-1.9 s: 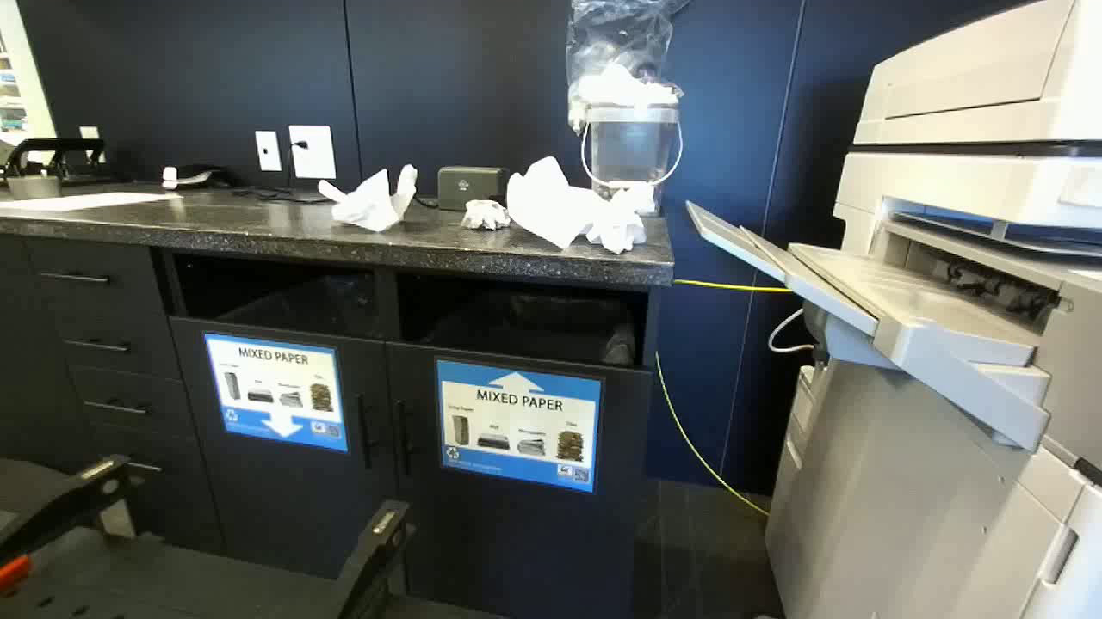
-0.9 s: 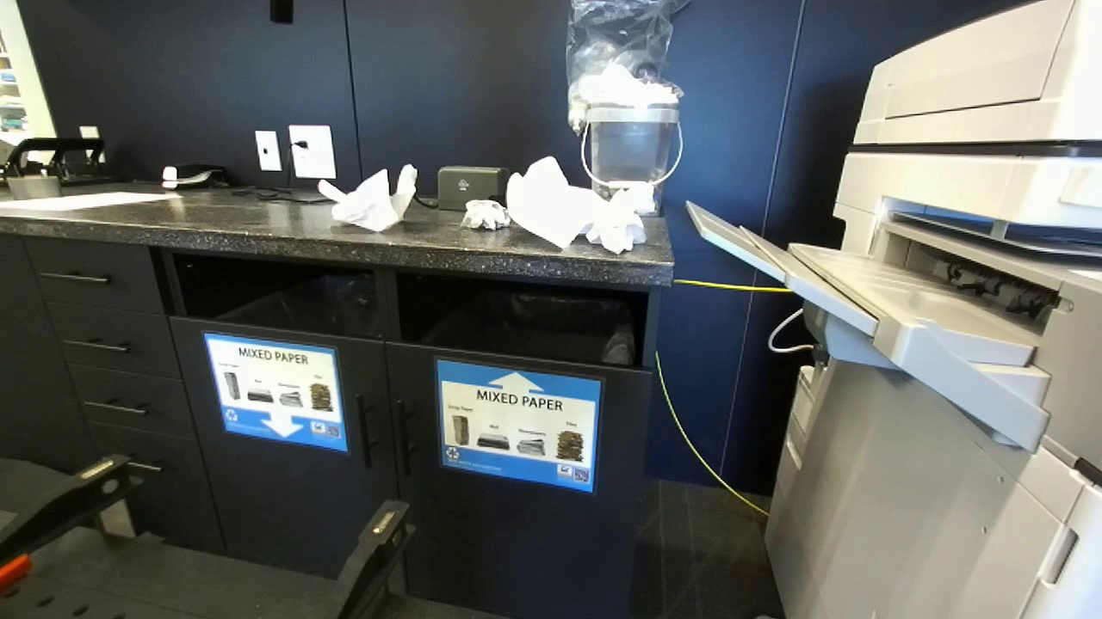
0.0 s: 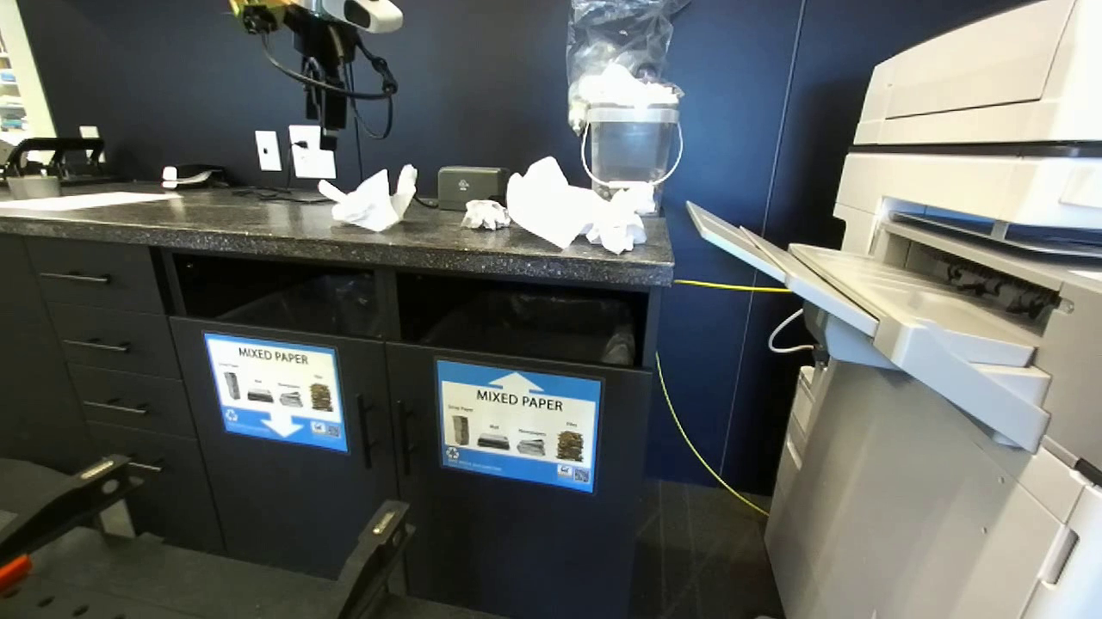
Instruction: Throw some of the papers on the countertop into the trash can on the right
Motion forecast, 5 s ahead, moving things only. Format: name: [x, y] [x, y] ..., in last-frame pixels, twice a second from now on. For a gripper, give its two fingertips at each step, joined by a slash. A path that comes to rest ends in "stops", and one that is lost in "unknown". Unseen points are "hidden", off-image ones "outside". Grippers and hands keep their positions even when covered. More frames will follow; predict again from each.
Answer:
crumpled white paper: [370, 201] [370, 201] [370, 201] [371, 201] [375, 201] [379, 200] [386, 198] [387, 199] [367, 203] [327, 217] [292, 249]
gripper: [328, 150]/[315, 122] [358, 175]/[366, 149] [372, 200]/[391, 176] [372, 216]/[385, 193] [377, 224]/[389, 203] [382, 225]/[392, 207] [389, 223]/[393, 216] [391, 222]/[391, 221] [375, 226]/[376, 225] [332, 237]/[333, 236] [287, 269]/[288, 268]

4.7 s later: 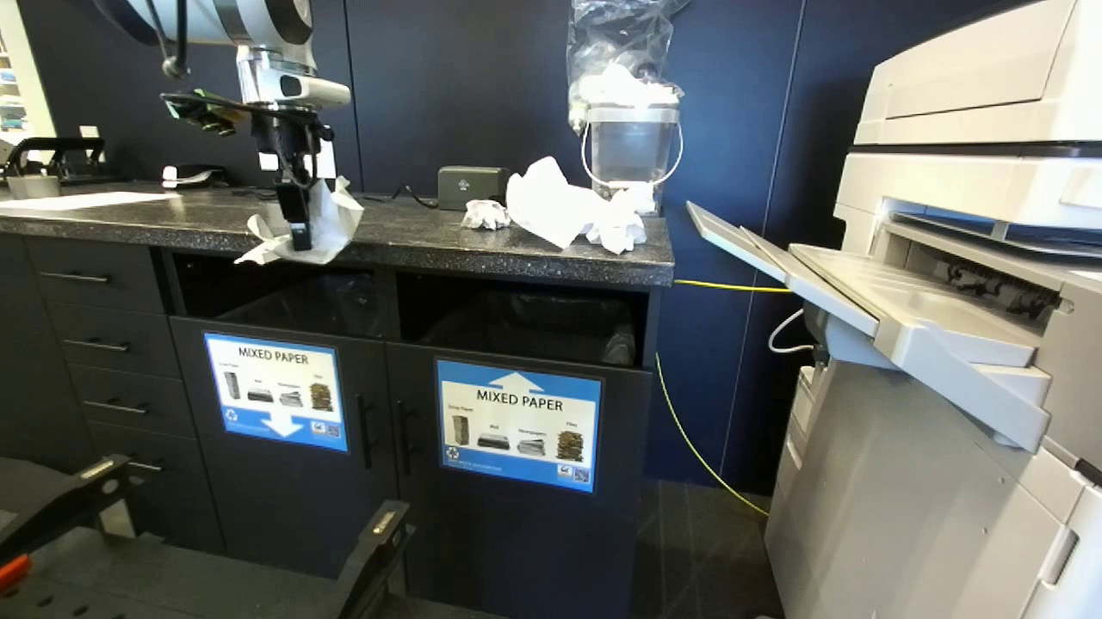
crumpled white paper: [303, 227] [282, 269] [261, 311] [313, 333] [376, 353] [441, 359] [488, 340] [507, 324] [512, 325] [518, 327] hidden
gripper: [306, 250]/[307, 250] [276, 292]/[276, 291] [265, 340]/[265, 336] [327, 341]/[325, 337] [381, 369]/[380, 364] [456, 380]/[453, 376] [503, 334]/[498, 331] [517, 323]/[513, 321] [515, 347]/[511, 346] [525, 342]/[521, 341] [541, 337]/[537, 337]

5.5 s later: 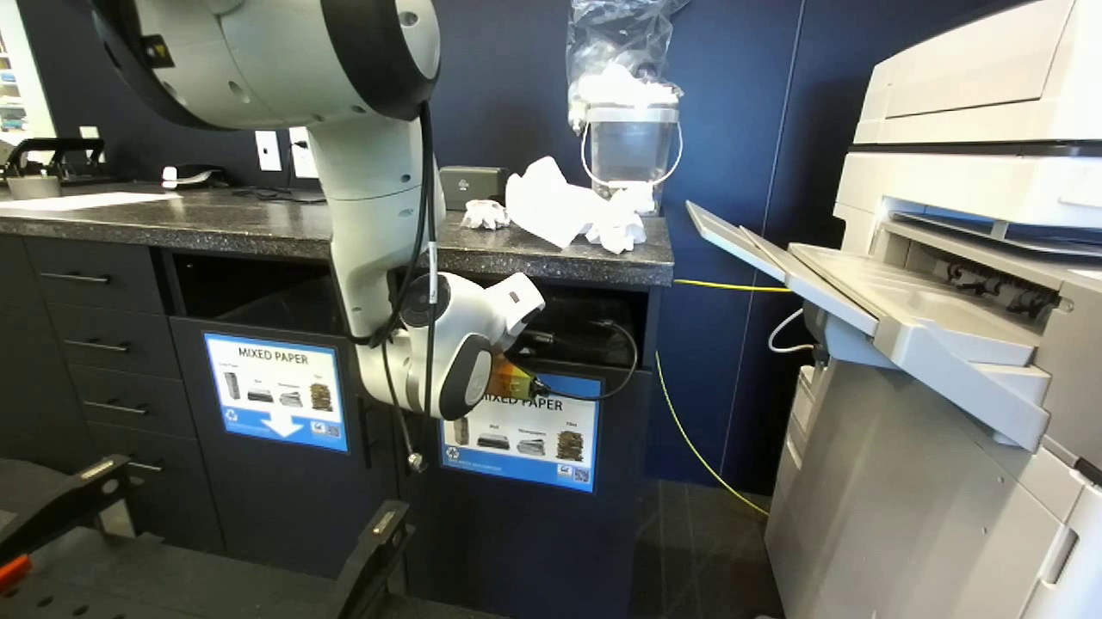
gripper: [547, 346]/[535, 345] [556, 349]/[520, 345] [548, 345]/[506, 341] [539, 333]/[499, 331] [520, 331]/[480, 329] [500, 326]/[459, 323] [480, 295]/[434, 292] [463, 290]/[412, 283] [484, 267]/[431, 255] [550, 183]/[493, 181] [574, 62]/[518, 72]

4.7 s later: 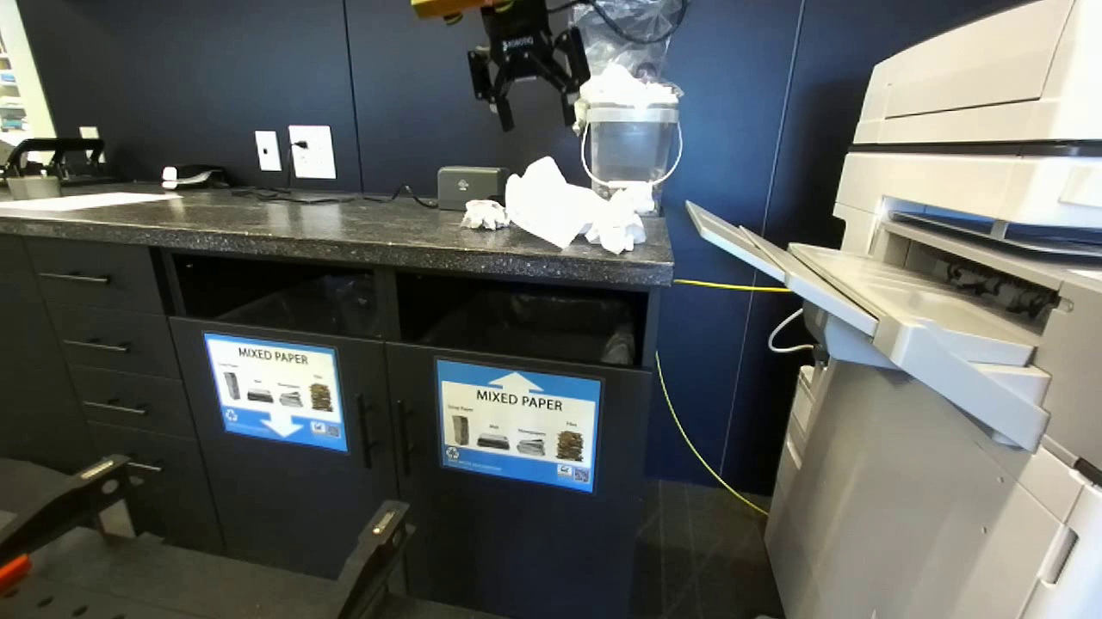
gripper: [570, 124]/[512, 130] [568, 50]/[516, 51] [561, 129]/[531, 112] [598, 135]/[581, 120] [608, 155]/[588, 149] [623, 185]/[603, 178] [634, 202]/[614, 194] [638, 213]/[618, 204] [637, 221]/[620, 214] [632, 225]/[626, 222] [635, 225]/[633, 224]

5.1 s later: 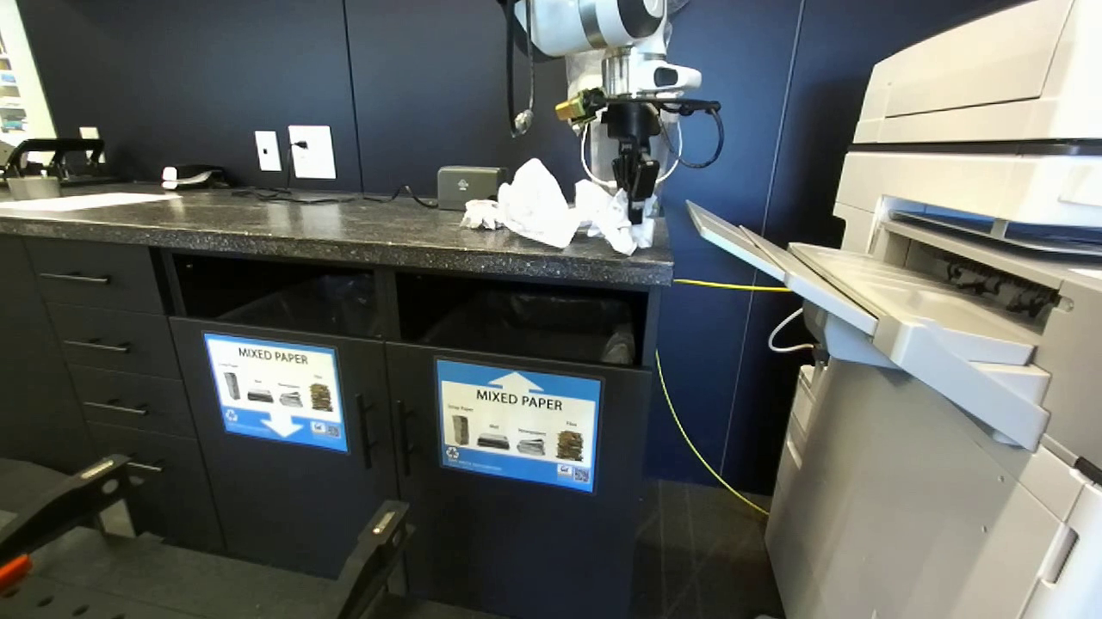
crumpled white paper: [615, 215] [613, 207] [534, 218] [414, 262] [329, 316] [372, 308] [416, 299] [416, 368] [412, 388] [411, 378] [409, 365]
gripper: [637, 225]/[635, 224] [640, 214]/[638, 214] [557, 228]/[555, 228] [446, 270]/[443, 269] [373, 319]/[368, 319] [406, 291]/[401, 291] [450, 271]/[446, 272] [433, 366]/[429, 366] [454, 387]/[450, 387] [427, 364]/[423, 364] [418, 346]/[415, 347]

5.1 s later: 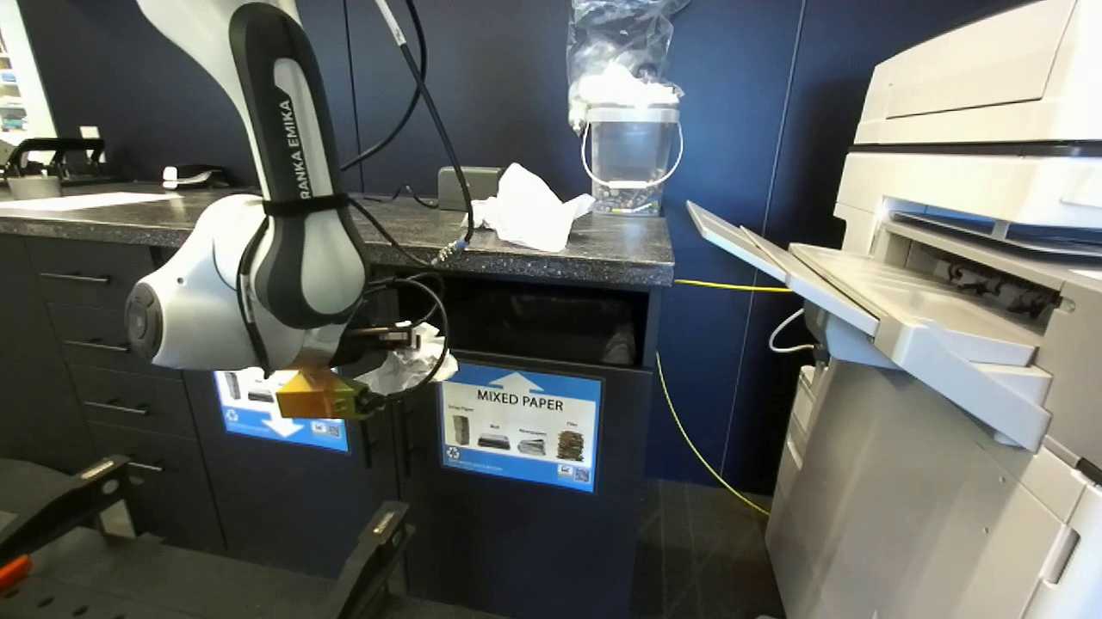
crumpled white paper: [408, 363] [428, 331] [447, 315] [470, 322] [493, 328] [512, 332] [529, 335] hidden hidden hidden hidden
gripper: [418, 341]/[415, 342] [443, 310]/[440, 310] [454, 288]/[450, 287] [463, 291]/[460, 291] [502, 307]/[499, 306] [528, 323]/[525, 322] [537, 337]/[534, 336] [549, 346]/[531, 339] [555, 345]/[519, 335] [530, 345]/[493, 340] [501, 342]/[463, 340]

